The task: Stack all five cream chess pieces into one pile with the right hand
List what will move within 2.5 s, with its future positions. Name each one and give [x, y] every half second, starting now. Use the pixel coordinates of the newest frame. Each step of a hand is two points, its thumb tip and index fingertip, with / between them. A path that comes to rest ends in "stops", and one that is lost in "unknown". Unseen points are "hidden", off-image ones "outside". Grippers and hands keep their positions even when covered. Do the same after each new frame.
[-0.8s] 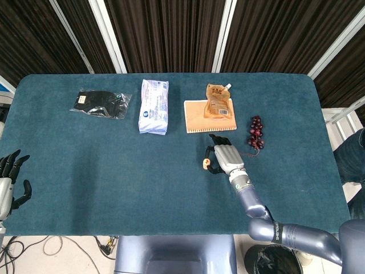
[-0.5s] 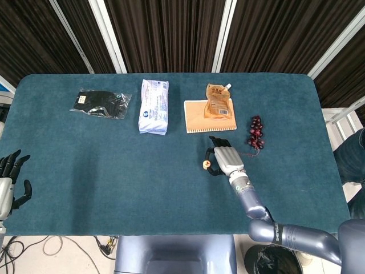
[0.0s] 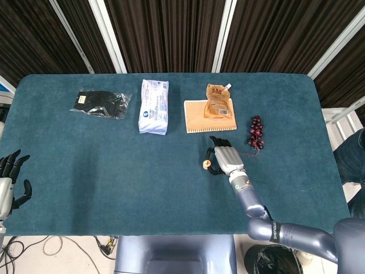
right robot hand: [209, 168]/[207, 159] [208, 167]/[206, 159] [208, 167]/[206, 157] [208, 163]/[205, 149] [241, 164]/[242, 137] [281, 193]/[281, 163]

